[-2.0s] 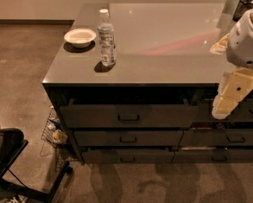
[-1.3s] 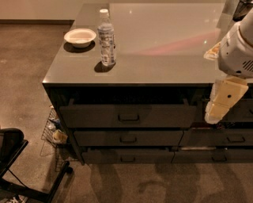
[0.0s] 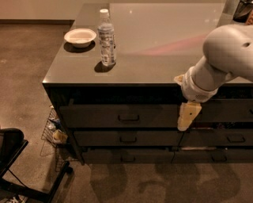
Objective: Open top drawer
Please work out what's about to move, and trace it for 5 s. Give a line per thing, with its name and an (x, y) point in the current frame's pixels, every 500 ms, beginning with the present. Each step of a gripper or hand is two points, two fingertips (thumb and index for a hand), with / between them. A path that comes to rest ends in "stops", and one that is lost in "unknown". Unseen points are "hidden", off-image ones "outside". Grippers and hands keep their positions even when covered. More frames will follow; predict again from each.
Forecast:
gray drawer with metal handle: (128, 110) (128, 110) (128, 110) (128, 110) (128, 110) (128, 110) (128, 110) (128, 113) (128, 114) stops
robot gripper with tan fingers: (181, 129)/(175, 80) (182, 134)/(172, 86) (179, 137)/(167, 90) (176, 137)/(165, 92) (173, 136)/(164, 94) (169, 137)/(163, 98) (164, 138)/(160, 103) (164, 133)/(163, 111) (165, 129)/(164, 115) (165, 127)/(165, 118) (165, 126)/(165, 119)

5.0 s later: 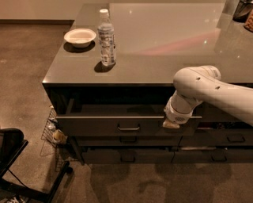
gray drawer with metal handle: (128, 115) (128, 116) (128, 117) (128, 119) (128, 119) (129, 120) (129, 122) (129, 123) (129, 123) (129, 126) (129, 133)
robot gripper with tan fingers: (165, 126)/(165, 119) (165, 126)/(165, 119) (166, 125)/(165, 119) (166, 126)/(165, 120) (166, 127)/(165, 120) (167, 129)/(165, 119) (167, 137)/(164, 118) (170, 148)/(166, 106) (174, 154)/(170, 111) (177, 163)/(174, 129) (180, 158)/(178, 146)

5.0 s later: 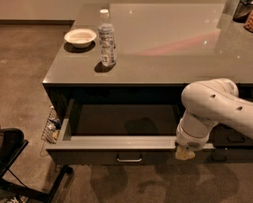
gray drawer with metal handle: (129, 133) (129, 140) (129, 140) (129, 141) (129, 141) (129, 141) (129, 141) (129, 141) (129, 141) (129, 143) (130, 148)
robot gripper with tan fingers: (180, 158)/(178, 146) (181, 164)/(178, 153) (181, 163)/(178, 155) (181, 168)/(177, 149) (181, 178)/(176, 136) (185, 175)/(177, 127) (189, 152)/(181, 114) (188, 135)/(185, 125) (184, 140)/(181, 133) (180, 147)/(177, 142) (177, 161)/(174, 156)
bystander's hand: outside outside outside outside (6, 17)/(2, 19) (3, 22)/(0, 26) outside outside outside (1, 29)/(0, 33) outside

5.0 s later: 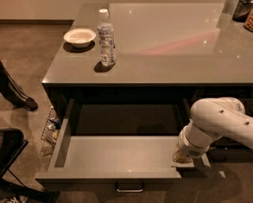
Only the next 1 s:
robot gripper with tan fingers: (177, 161)/(174, 156) (177, 163)/(174, 154) (177, 167)/(174, 147)

